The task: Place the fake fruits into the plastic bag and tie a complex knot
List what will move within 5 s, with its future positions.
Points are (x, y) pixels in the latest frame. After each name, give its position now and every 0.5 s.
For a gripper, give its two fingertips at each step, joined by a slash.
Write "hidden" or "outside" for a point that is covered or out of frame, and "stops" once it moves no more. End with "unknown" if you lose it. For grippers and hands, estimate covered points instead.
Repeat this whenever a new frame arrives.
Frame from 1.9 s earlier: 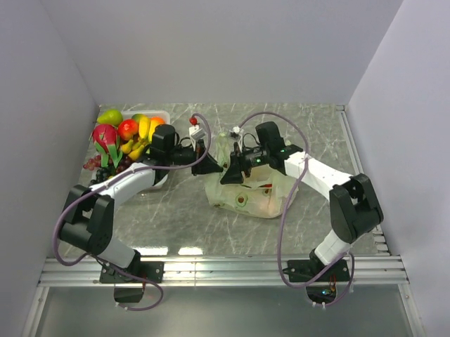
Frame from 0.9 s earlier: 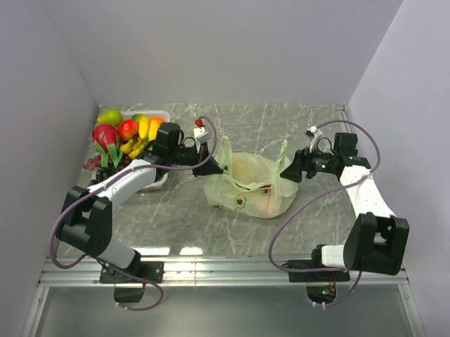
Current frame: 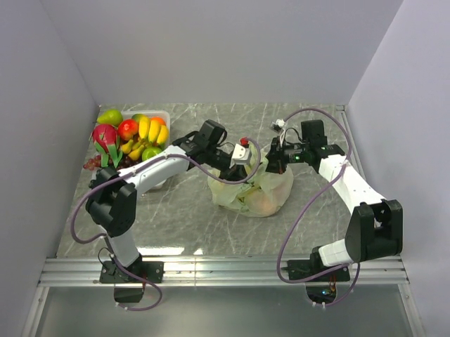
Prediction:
robot's left gripper: (249, 182)/(249, 182) (251, 173)/(251, 173) (254, 172)/(254, 172) (245, 164)/(245, 171) (223, 127)/(225, 144) (246, 145)/(244, 158) (248, 153)/(248, 153) (247, 149)/(247, 149) (251, 183)/(251, 183) (256, 181)/(256, 181) (256, 177)/(256, 177)

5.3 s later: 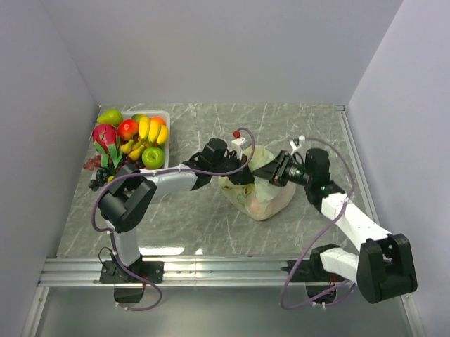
light green plastic bag: (258, 184) (258, 182) (258, 182) (258, 185) (257, 187) (257, 188) (257, 189) (256, 191) (255, 193) stops
robot's left gripper: (257, 181)/(257, 181) (257, 179)/(257, 179) (258, 180)/(258, 180) (267, 177)/(267, 177) (266, 183)/(266, 183) (267, 182)/(267, 182) (268, 179)/(268, 179) (268, 177)/(268, 177) (266, 187)/(266, 187) stops
robot's right gripper: (253, 172)/(255, 174) (276, 159)/(283, 157) (267, 171)/(272, 170) (248, 189)/(254, 190) (262, 184)/(270, 181) (264, 179)/(270, 178) (252, 179)/(259, 179) (251, 185)/(259, 187) (248, 179)/(254, 181) (247, 182)/(253, 184) (255, 189)/(264, 189)

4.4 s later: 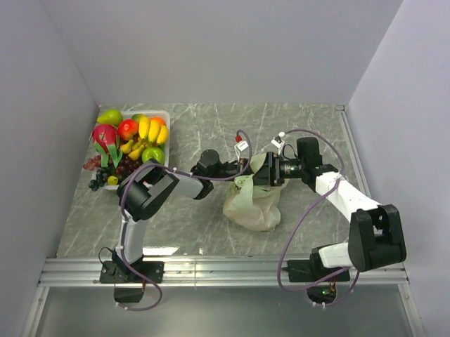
robot's left gripper: (268, 190)/(268, 190) (268, 190)/(268, 190) (267, 190)/(267, 190) (267, 190)/(267, 190) (267, 191)/(267, 191) (268, 190)/(268, 190) (267, 190)/(267, 190) (267, 189)/(267, 189) (268, 187)/(268, 187) (267, 188)/(267, 188) (243, 174)/(245, 177)
robot's right gripper: (247, 182)/(254, 184) (252, 188)/(261, 187) (268, 189)/(275, 189) (268, 179)/(270, 179) (261, 176)/(262, 177) (269, 181)/(271, 181) (264, 180)/(267, 181) (259, 183)/(265, 184) (265, 185)/(269, 186) stops

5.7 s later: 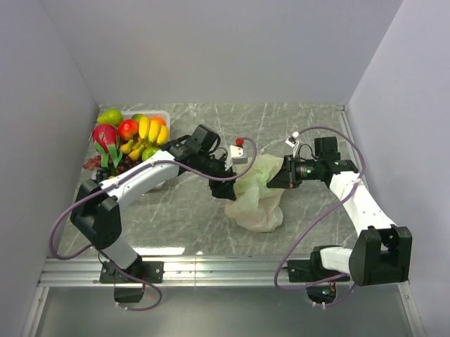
light green plastic bag: (255, 194) (254, 193) (254, 193) (257, 194) (257, 194) (256, 194) (256, 194) (249, 180) (254, 185) (256, 184) (255, 181)
robot's left gripper: (235, 183)/(236, 198) (239, 182)/(239, 182) (217, 175)/(217, 175) (210, 182)/(210, 182) (205, 155)/(215, 173) (209, 166)/(211, 186) (220, 182)/(220, 184) (208, 159)/(208, 159) (204, 169)/(204, 169) (207, 147)/(207, 147) (207, 161)/(207, 161)
robot's right gripper: (267, 185)/(267, 185) (270, 183)/(270, 183) (290, 184)/(290, 184) (299, 192)/(299, 192) (293, 193)/(305, 182) (289, 199)/(297, 188) (291, 191)/(291, 191) (294, 175)/(294, 175) (301, 186)/(301, 186) (308, 167)/(308, 167) (304, 179)/(304, 179)

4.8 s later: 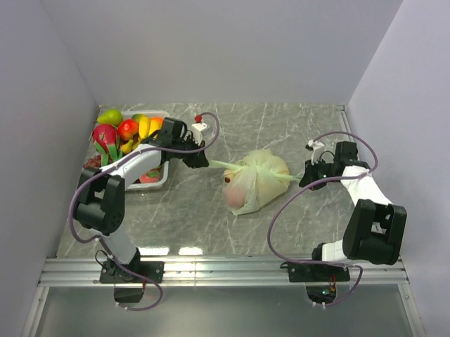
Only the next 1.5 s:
robot's left gripper: (206, 163)/(206, 163) (205, 157)/(205, 157) (198, 164)/(201, 166) (176, 125)/(195, 135)
robot's right gripper: (302, 185)/(302, 185) (302, 176)/(302, 176) (300, 179)/(301, 179) (303, 152)/(320, 145)

